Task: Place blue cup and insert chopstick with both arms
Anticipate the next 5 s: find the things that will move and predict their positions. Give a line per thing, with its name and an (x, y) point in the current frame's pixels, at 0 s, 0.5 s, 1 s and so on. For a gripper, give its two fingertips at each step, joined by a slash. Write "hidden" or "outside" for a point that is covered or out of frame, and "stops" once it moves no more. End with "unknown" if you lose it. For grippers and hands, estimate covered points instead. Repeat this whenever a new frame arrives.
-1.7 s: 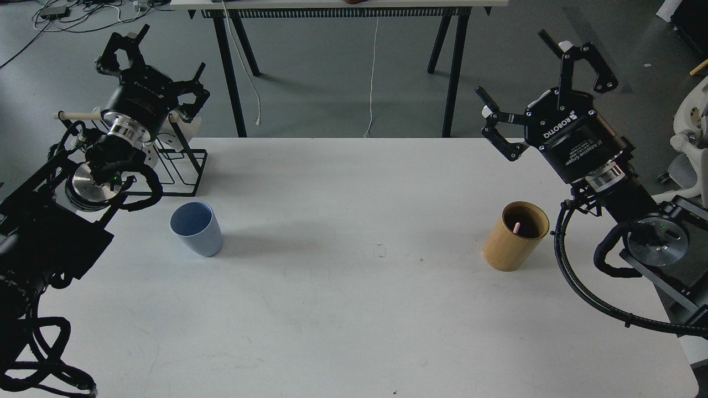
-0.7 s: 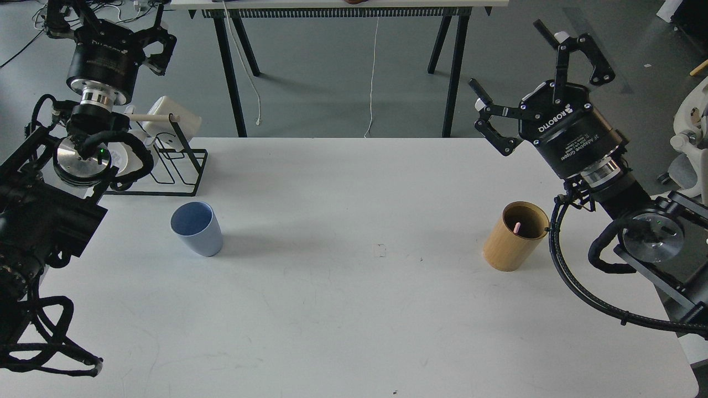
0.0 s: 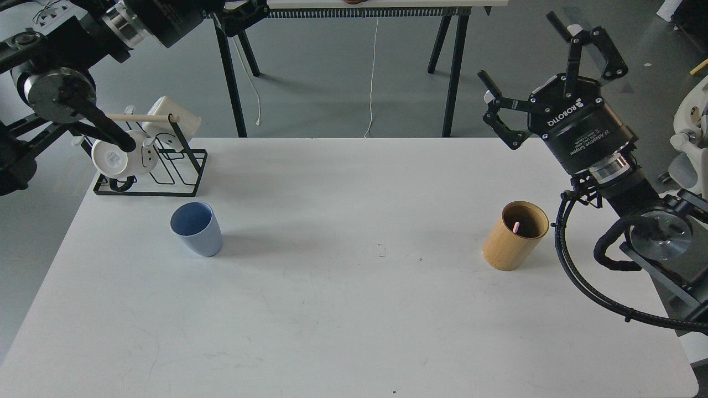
blue cup: (197, 229) (197, 229) (197, 229) (197, 229) (197, 229) (197, 229) (201, 221) (206, 213) (337, 210) (379, 228) (375, 231)
robot's left gripper: outside outside (192, 125)/(160, 123) (182, 184)/(147, 175) (185, 209)/(151, 202) (183, 219)/(160, 215) (177, 212)/(171, 210) (185, 201)/(184, 201) (350, 197)/(349, 195) (365, 207)/(363, 205) (366, 215)/(362, 211)
robot's right gripper: (546, 15)/(482, 69) (550, 16)/(486, 68) (550, 30)/(487, 80) (552, 38)/(490, 87) (554, 47)/(493, 95) (559, 54)/(498, 100) (566, 61)/(504, 105) (567, 64)/(506, 108) (690, 9)/(610, 53) outside/(642, 60) outside/(640, 64)

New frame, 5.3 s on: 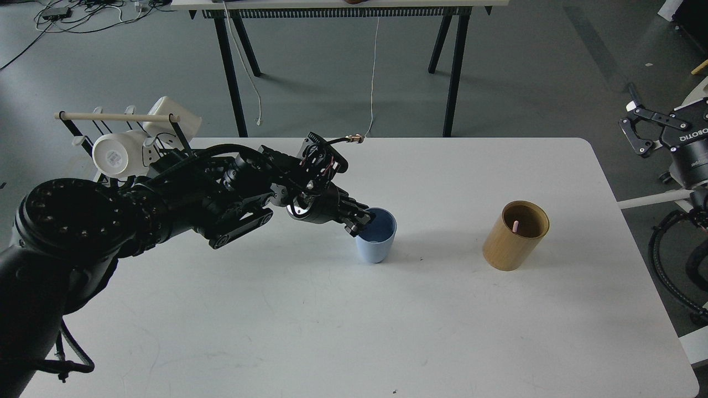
pink chopstick: (513, 237) (513, 237) (513, 237) (513, 237) (513, 237) (513, 237) (513, 237) (513, 237) (513, 236) (515, 232) (528, 216)
robot's left gripper: (372, 222)/(357, 206) (357, 152)/(330, 160) (331, 62)/(337, 101) (328, 58)/(336, 98) (332, 66)/(340, 106) (329, 74)/(337, 113) (327, 84)/(336, 122) (323, 90)/(332, 129) (319, 91)/(329, 130) (320, 93)/(330, 132) (324, 96)/(333, 134)
robot's right gripper: outside/(634, 81) outside/(636, 55) (617, 61)/(637, 68) (587, 143)/(617, 131) (578, 207)/(612, 164) (555, 253)/(581, 207) (527, 247)/(553, 209) (497, 244)/(519, 215) (496, 227)/(509, 210) (504, 218)/(510, 210) (529, 204)/(531, 201)

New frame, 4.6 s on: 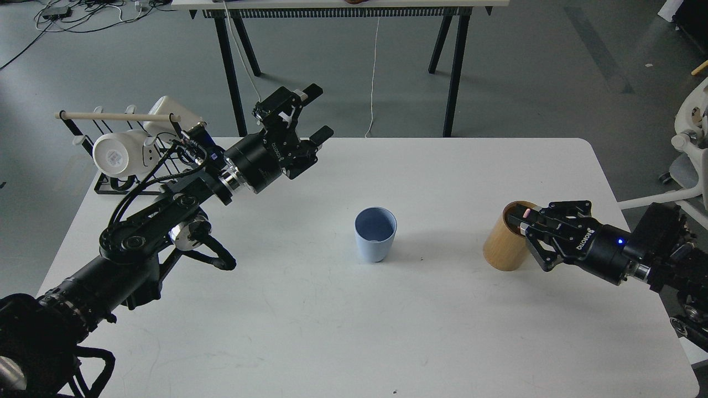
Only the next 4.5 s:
pink chopstick: (517, 229) (532, 211) (547, 193) (547, 172) (476, 171) (410, 180) (402, 211) (398, 230) stops
robot's left gripper: (321, 94)/(331, 132) (324, 100)/(333, 138) (327, 105)/(336, 143) (325, 107)/(334, 144) (320, 111)/(329, 148) (310, 110)/(320, 148) (310, 111)/(321, 148) (308, 107)/(320, 145) (280, 59)/(301, 101) (244, 39)/(268, 82)
robot's right gripper: (508, 215)/(512, 209) (537, 199)/(538, 198) (551, 183)/(551, 183) (565, 147)/(566, 147) (514, 98)/(514, 98) (418, 154)/(418, 154) (393, 197)/(417, 169) (412, 138)/(438, 122) outside (553, 38)/(499, 83)

